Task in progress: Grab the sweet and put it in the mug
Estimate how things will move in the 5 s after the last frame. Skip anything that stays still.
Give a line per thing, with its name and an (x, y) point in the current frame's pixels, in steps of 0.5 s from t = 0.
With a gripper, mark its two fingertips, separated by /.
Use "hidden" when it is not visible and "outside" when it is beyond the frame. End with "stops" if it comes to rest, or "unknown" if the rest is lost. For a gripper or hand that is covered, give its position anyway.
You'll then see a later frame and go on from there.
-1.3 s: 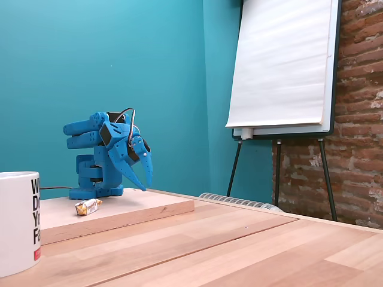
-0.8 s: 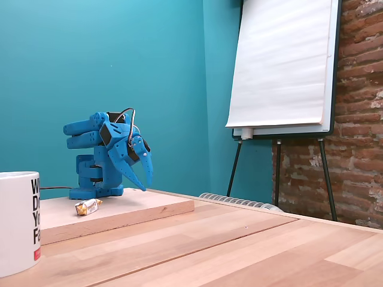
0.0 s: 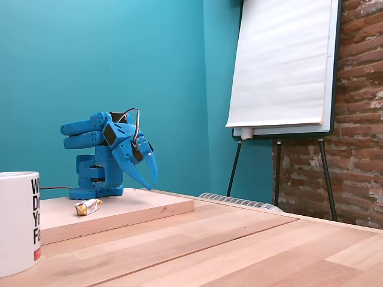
wrapped sweet: (89, 207) (89, 207) (89, 207) (89, 207) (89, 207) (89, 207) (89, 207) (89, 207) (87, 207) (84, 207) (66, 170)
blue gripper: (150, 190)/(155, 185) (150, 190)/(156, 185) (147, 172)/(151, 167) (113, 170)/(118, 167) (88, 179)/(93, 178) (74, 193)/(85, 193) (80, 196)/(106, 195) (71, 199)/(99, 198) (68, 208)/(97, 208) (70, 212)/(95, 212) (57, 178)/(76, 174)

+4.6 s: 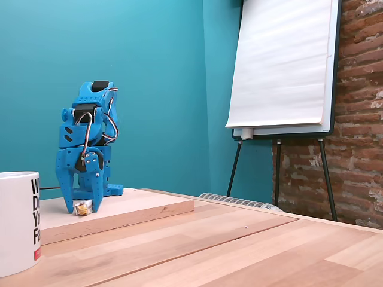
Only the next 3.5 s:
wrapped sweet: (84, 207) (62, 160) (39, 113) hidden hidden hidden hidden hidden
blue gripper: (71, 213)/(95, 212) (53, 170)/(71, 164) (36, 126)/(47, 117) (22, 129)/(32, 119) (9, 163)/(22, 154) (47, 180)/(58, 174) (97, 193)/(105, 189) (127, 200)/(133, 198)

